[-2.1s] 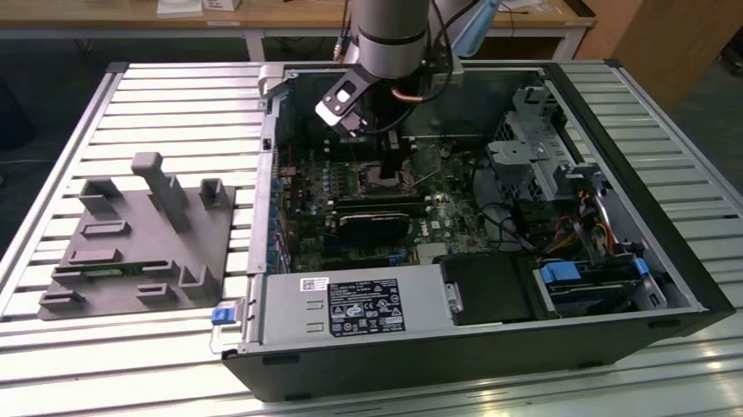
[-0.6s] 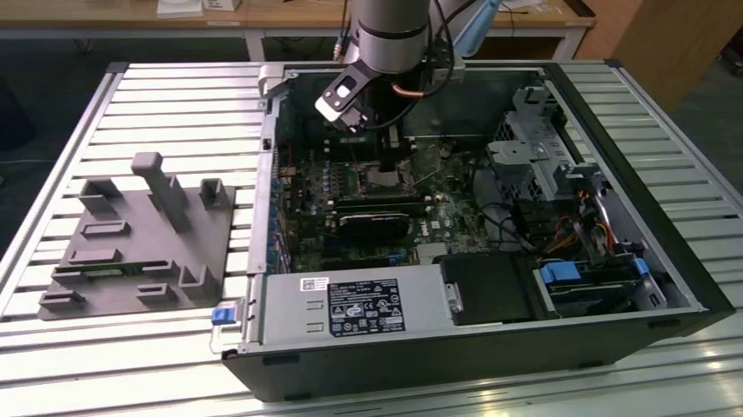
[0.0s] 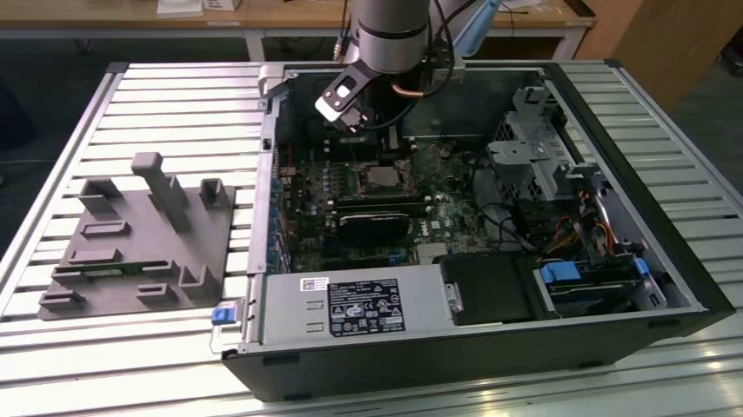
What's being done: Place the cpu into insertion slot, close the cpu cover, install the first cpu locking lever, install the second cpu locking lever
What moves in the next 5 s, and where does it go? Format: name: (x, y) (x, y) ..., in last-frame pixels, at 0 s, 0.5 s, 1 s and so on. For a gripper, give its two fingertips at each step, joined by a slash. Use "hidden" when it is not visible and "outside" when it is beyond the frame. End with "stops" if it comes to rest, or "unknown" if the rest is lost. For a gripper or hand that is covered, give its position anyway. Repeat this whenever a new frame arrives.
gripper: (386, 175)/(385, 166) (385, 170)/(385, 170) (385, 170)/(385, 170) (386, 168)/(386, 167) (386, 164)/(386, 163) (387, 160)/(387, 160) (387, 159)/(387, 159) (387, 159)/(387, 158) (387, 159)/(387, 158) (392, 158)/(392, 158) (398, 158)/(398, 158)

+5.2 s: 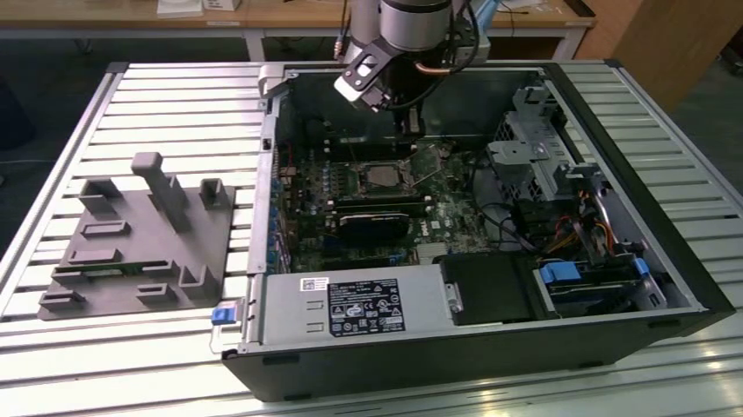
gripper: (402, 158)/(401, 157) (410, 157)/(410, 157) (419, 157)/(419, 157) (428, 156)/(428, 156) (437, 156)/(437, 155) (446, 155)/(446, 155) (450, 156)/(450, 155) (450, 159)/(450, 158) (449, 162)/(449, 162) stops

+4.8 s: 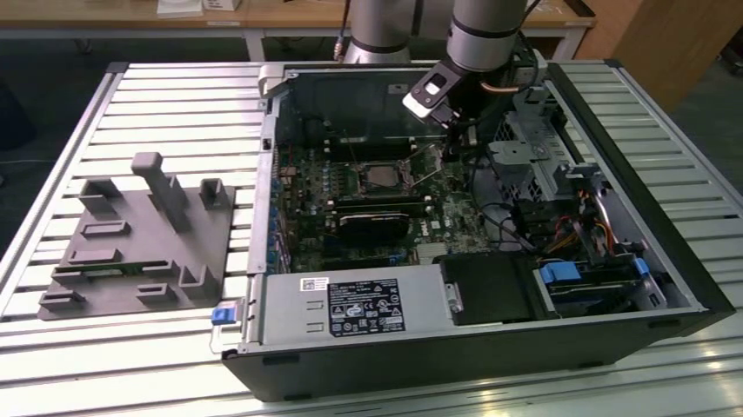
metal cpu locking lever: (425, 177) (425, 177) (424, 176) (424, 176) (424, 175) (423, 175) (422, 175) (419, 174) (415, 172) (410, 172) (401, 175)
gripper: (448, 166)/(448, 166) (448, 166)/(448, 166) (448, 166)/(448, 166) (443, 166)/(443, 166) (438, 167)/(438, 166) (438, 167)/(438, 166) (436, 167)/(436, 166) (431, 167)/(431, 167) (422, 167)/(422, 167) (415, 168)/(415, 168) (409, 168)/(409, 168)

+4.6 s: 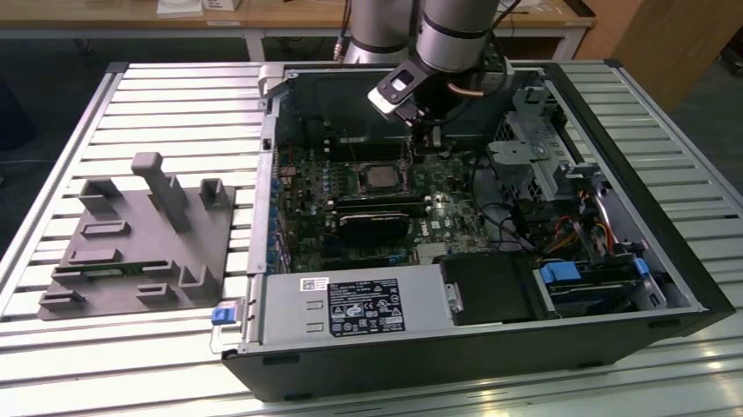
metal cpu locking lever: (409, 171) (399, 176) (391, 181) stops
gripper: (414, 168)/(414, 168) (408, 168)/(408, 168) (403, 169)/(403, 168) (398, 170)/(398, 170) (392, 173)/(392, 173) (387, 175)/(387, 175) stops

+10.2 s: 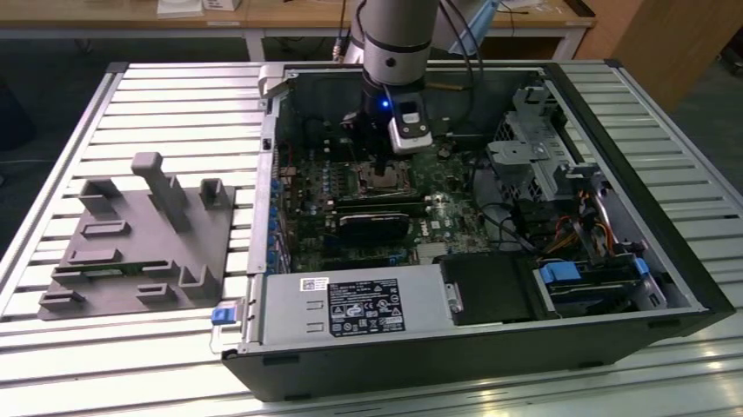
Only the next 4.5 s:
gripper: (381, 178)/(381, 178) (381, 178)/(380, 178) (382, 178)/(381, 178) (385, 178)/(385, 178) (385, 179)/(384, 179) (379, 179)/(379, 179) (374, 181)/(374, 181) (372, 182)/(371, 182) stops

